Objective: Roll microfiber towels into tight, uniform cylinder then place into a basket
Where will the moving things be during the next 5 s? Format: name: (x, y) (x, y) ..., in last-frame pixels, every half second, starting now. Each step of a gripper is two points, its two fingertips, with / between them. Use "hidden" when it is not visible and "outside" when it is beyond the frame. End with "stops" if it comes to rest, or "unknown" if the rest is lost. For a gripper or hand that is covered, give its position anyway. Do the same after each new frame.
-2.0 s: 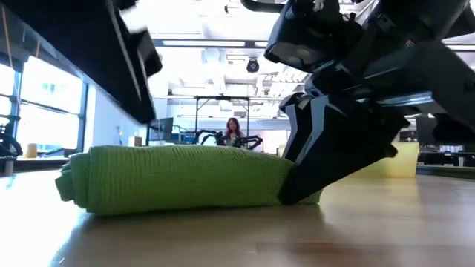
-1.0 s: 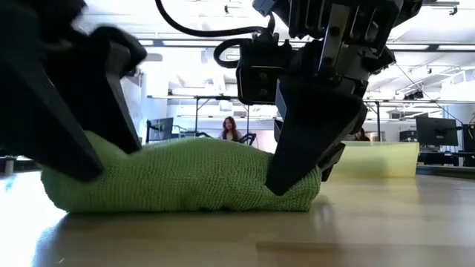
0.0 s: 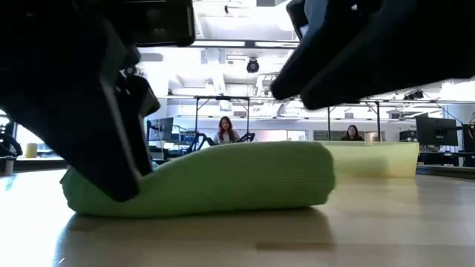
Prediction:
green microfiber towel: (199, 181) (199, 182) (194, 180) (198, 167) (202, 166) (206, 184) (203, 177) (203, 179) (196, 185) (190, 177) (230, 171)
left gripper: (126, 199)/(148, 178) (142, 197)/(160, 179) (147, 172)/(160, 157) (190, 117)/(198, 108) (208, 117)/(215, 106) (189, 198)/(200, 176) (189, 200)/(198, 178) (189, 200)/(198, 178) (191, 199)/(198, 178) (155, 141)/(165, 139) (136, 57)/(142, 54)
right gripper: (308, 104)/(276, 96) (286, 172)/(265, 148) (289, 200)/(269, 178) (283, 192)/(275, 173) (281, 186)/(280, 168) (286, 182)/(283, 165) (290, 133)/(267, 125) (259, 125)/(240, 114) (243, 187)/(230, 166) (234, 193)/(230, 175) (263, 181)/(259, 167)

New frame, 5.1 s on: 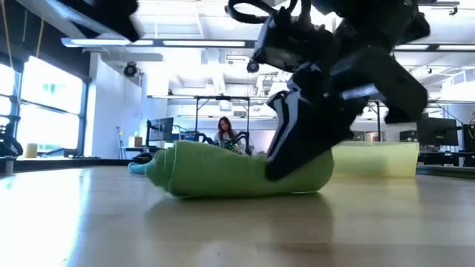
green microfiber towel: (240, 170) (283, 115) (322, 111) (336, 140) (345, 156) (347, 161) stops
teal microfiber towel: (181, 170) (181, 170) (181, 170) (181, 170) (181, 170) (181, 170) (189, 172) (203, 175) (217, 179) (207, 185) (197, 191)
translucent yellow plastic basket: (350, 159) (350, 159) (350, 159) (350, 159) (358, 159) (363, 159) stops
left gripper: (134, 40)/(139, 36) (136, 31)/(143, 27) (158, 46)/(164, 42) (181, 67)/(186, 63) (198, 84)/(202, 81) (203, 114)/(207, 111) (211, 140)/(215, 138) (223, 159)/(227, 157) (235, 178)/(240, 176) (233, 162)/(239, 159) (231, 147)/(238, 143)
right gripper: (270, 178)/(266, 165) (295, 106)/(294, 97) (329, 105)/(326, 98) (343, 133)/(340, 128) (356, 156)/(350, 151) (341, 140)/(337, 132) (325, 119)/(329, 111) (322, 111)/(336, 106) (318, 102)/(342, 100) stops

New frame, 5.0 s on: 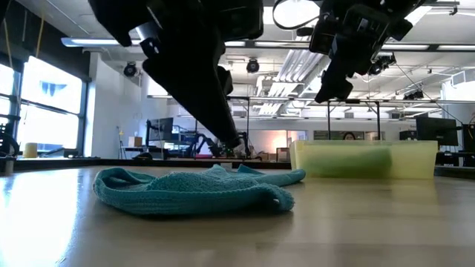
teal microfiber towel: (197, 191) (197, 191) (197, 191) (199, 185) (217, 179) (211, 179) (211, 179) (211, 179) (214, 178) (227, 174) (230, 174)
left gripper: (231, 147)/(238, 143) (186, 165)/(200, 162) (183, 170)/(198, 165) (168, 178)/(183, 174) (190, 172)/(201, 169) (177, 170)/(195, 165) (172, 125)/(181, 116) (152, 78)/(157, 74) (147, 65)/(152, 61) (159, 80)/(165, 76) (163, 123)/(186, 123)
right gripper: (318, 102)/(342, 100) (288, 74)/(322, 85) (285, 82)/(320, 87) (273, 139)/(270, 130) (266, 168)/(262, 160) (267, 168)/(263, 150) (256, 168)/(249, 159) (255, 171)/(249, 166) (259, 169)/(254, 167) (272, 155)/(267, 153) (275, 152)/(270, 150)

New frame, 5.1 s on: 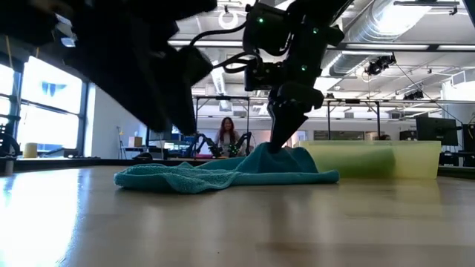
teal microfiber towel: (230, 174) (230, 174) (229, 168) (223, 141) (224, 154) (224, 162) (225, 160) (232, 145) (247, 110) (231, 87) (236, 101)
left gripper: (163, 133)/(190, 133) (169, 194)/(189, 180) (177, 164)/(183, 159) (160, 64)/(165, 60) (155, 92)/(161, 89) (154, 115)/(159, 112) (158, 111)/(163, 108) (166, 85)/(171, 82) (174, 16)/(178, 13) outside (174, 28)/(179, 25)
right gripper: (275, 152)/(270, 150) (272, 152)/(268, 150) (281, 153)/(278, 151) (287, 144)/(284, 141) (303, 149)/(296, 145) (309, 153)/(300, 148) (297, 148)/(292, 145) (308, 123)/(305, 120) (314, 65)/(310, 62) (309, 42)/(305, 40) (309, 50)/(305, 47)

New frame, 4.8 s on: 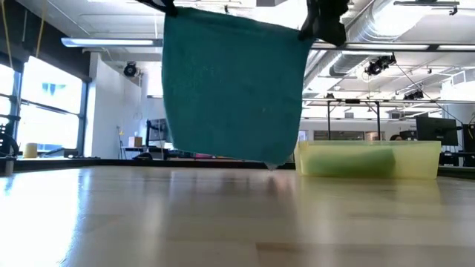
teal microfiber towel: (235, 88) (238, 121) (246, 147) (241, 160) (235, 164) (230, 167) (228, 168) (223, 171) (215, 167) (212, 168) (209, 168)
left gripper: (171, 16)/(176, 13) (179, 46)/(184, 43) (127, 95)/(134, 90) (121, 119)/(128, 115) (133, 127)/(139, 123) (138, 138)/(144, 135) (131, 151)/(136, 147) (136, 148)/(141, 144) stops
right gripper: (303, 40)/(299, 38) (318, 64)/(314, 60) (373, 101)/(367, 93) (368, 124)/(362, 117) (340, 146)/(335, 140) (322, 160)/(318, 156) (327, 165)/(323, 159) (312, 168)/(309, 164) (303, 168)/(300, 163) (296, 169)/(293, 165) (290, 171)/(286, 166)

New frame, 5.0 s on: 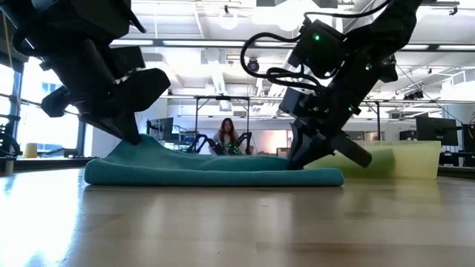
teal microfiber towel: (209, 168) (209, 170) (207, 175) (215, 178) (222, 180) (229, 182) (228, 183) (226, 183) (223, 183) stops
left gripper: (135, 144)/(140, 140) (132, 146)/(137, 142) (125, 151)/(133, 153) (138, 154)/(145, 154) (151, 157)/(158, 155) (163, 156)/(170, 153) (147, 174)/(160, 168) (153, 183)/(163, 179) (160, 160)/(167, 157) (159, 149)/(168, 145) (156, 169)/(169, 164)
right gripper: (290, 171)/(286, 166) (286, 156)/(278, 146) (288, 161)/(282, 156) (289, 159)/(284, 155) (291, 157)/(286, 153) (300, 157)/(295, 154) (328, 173)/(322, 170) (326, 177)/(321, 174) (301, 164)/(297, 161) (283, 158)/(277, 154) (283, 169)/(271, 162)

